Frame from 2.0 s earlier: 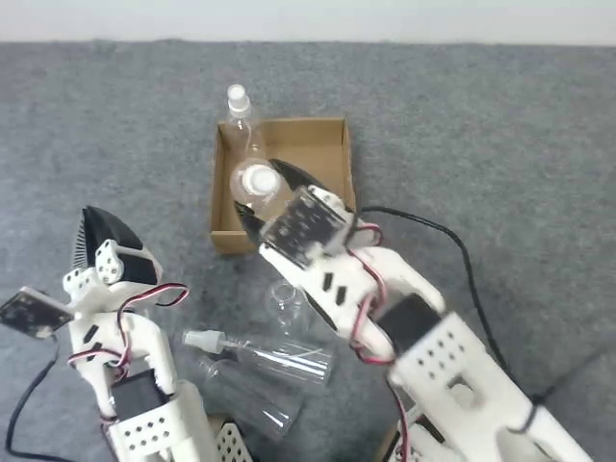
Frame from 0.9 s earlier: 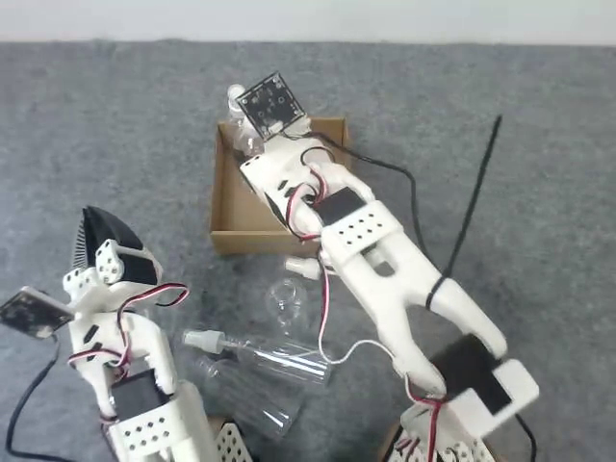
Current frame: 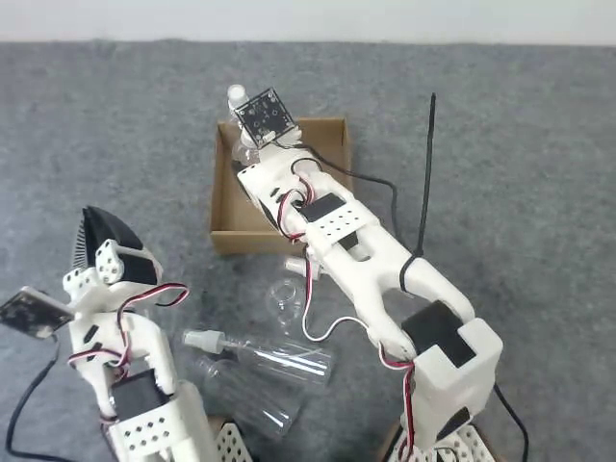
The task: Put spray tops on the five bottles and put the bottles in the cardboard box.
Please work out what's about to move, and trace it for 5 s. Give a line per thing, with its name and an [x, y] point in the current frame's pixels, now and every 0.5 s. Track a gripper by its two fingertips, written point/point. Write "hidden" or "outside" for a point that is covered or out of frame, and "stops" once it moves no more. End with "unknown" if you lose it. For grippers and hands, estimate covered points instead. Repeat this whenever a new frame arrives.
clear bottle with white spray top: [253, 156] [252, 156] [248, 158] [244, 159] [240, 160] stops
left gripper: [83, 210]/[89, 206] [67, 216]/[73, 212] stops
right gripper: [232, 162]/[267, 138] [232, 163]/[266, 139] [229, 160]/[262, 139] [224, 163]/[258, 141] [218, 166]/[254, 144] [217, 169]/[256, 146] [231, 189]/[271, 159] [238, 191]/[280, 161] [249, 196]/[294, 163] [266, 203]/[316, 165] [280, 232]/[334, 191]

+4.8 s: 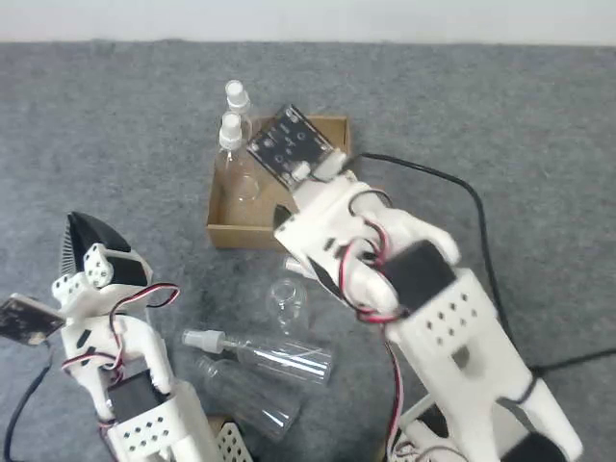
right gripper: [277, 206]/[333, 166] [284, 272]/[336, 229] [291, 331]/[337, 283] [286, 341]/[319, 287] [273, 343]/[298, 285] [272, 325]/[301, 272] [271, 321]/[304, 267] [268, 318]/[301, 268] [265, 316]/[299, 269] [266, 319]/[301, 272] [267, 321]/[304, 276]

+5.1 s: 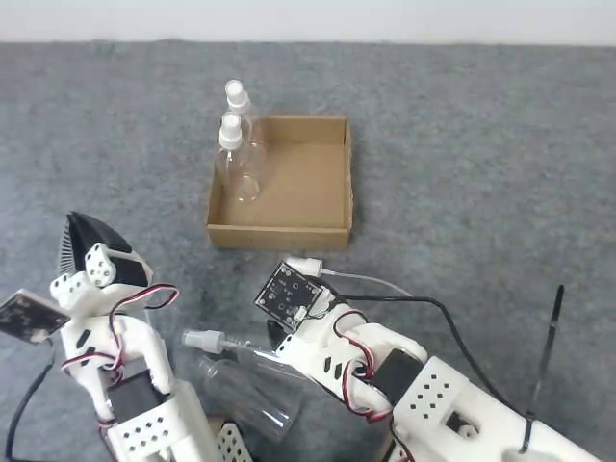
clear uncapped bottle: [288, 305] [288, 305] [293, 300] [302, 292] [312, 284] [323, 277] [332, 272] [337, 269] stops
left gripper: [67, 216]/[73, 212] [67, 216]/[73, 212] [67, 216]/[73, 212] [67, 216]/[73, 212] [64, 218]/[70, 214] [56, 224]/[62, 220] [55, 235]/[61, 232] [76, 255]/[83, 253] [97, 271]/[107, 270] [107, 283]/[138, 284] [109, 300]/[152, 305]
right gripper: [268, 321]/[304, 276] [263, 317]/[303, 273] [269, 310]/[308, 271] [281, 302]/[317, 268] [292, 294]/[326, 263] [300, 285]/[335, 255] [307, 279]/[343, 249] [313, 274]/[348, 245] stops

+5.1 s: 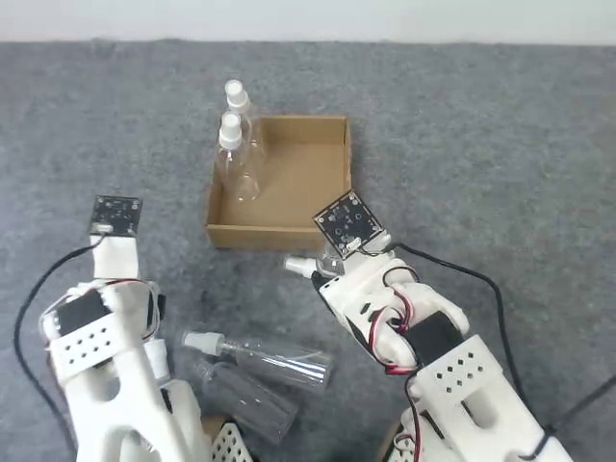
white spray top with tube: [150, 330] [149, 332] [147, 333] [141, 346] [132, 366] [128, 376] stops
left gripper: [109, 304]/[154, 310] [103, 299]/[149, 303] [97, 295]/[144, 296] [77, 311]/[123, 314] [48, 342]/[90, 347] [36, 370]/[69, 380] [33, 370]/[62, 386] [44, 365]/[68, 386] [79, 357]/[100, 381] [115, 346]/[133, 376] [136, 354]/[143, 384]

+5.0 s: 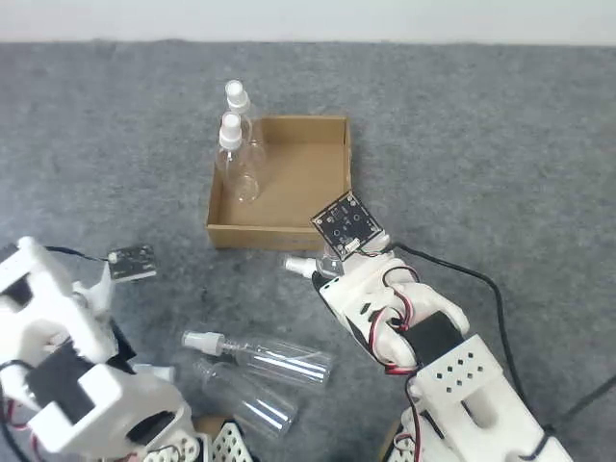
white spray top with tube: [128, 376] [132, 372] [134, 370] [128, 358] [116, 340] [115, 338] hidden hidden hidden hidden hidden
left gripper: [136, 354]/[143, 384] [144, 360]/[151, 382] [142, 355]/[153, 375] [136, 339]/[149, 360] [128, 318]/[140, 338] [136, 319]/[148, 338] [128, 318]/[139, 337] [115, 315]/[126, 334] [105, 313]/[116, 331] [102, 310]/[114, 327] [100, 309]/[113, 326]

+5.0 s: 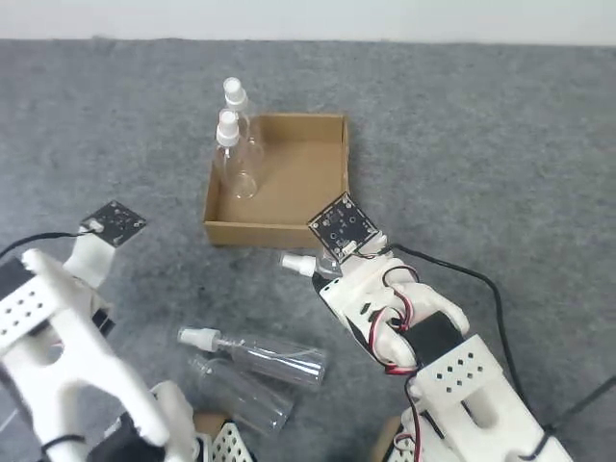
clear uncapped bottle: [338, 268] [338, 268] [338, 268] [338, 268] [338, 268] [338, 268] [338, 268] [338, 268] [338, 268] [334, 264] [328, 258]
white spray top with tube: hidden hidden hidden hidden [62, 285] [54, 281] [60, 269] [96, 244] [133, 220] [154, 211] [157, 211]
left gripper: [100, 309]/[113, 326] [83, 297]/[99, 310] [58, 287]/[78, 294] [48, 280]/[69, 283] [39, 272]/[62, 270] [24, 265]/[50, 257] [23, 252]/[51, 238] [60, 229]/[92, 213] [97, 205]/[134, 189] [117, 195]/[155, 178] [119, 195]/[156, 178]
right gripper: [314, 273]/[349, 244] [314, 273]/[349, 244] [314, 273]/[349, 244] [314, 273]/[349, 244] [314, 273]/[349, 244] [314, 273]/[349, 244] [314, 273]/[349, 244] [314, 273]/[349, 244] [314, 273]/[349, 244] [312, 269]/[347, 242] [307, 263]/[343, 236]

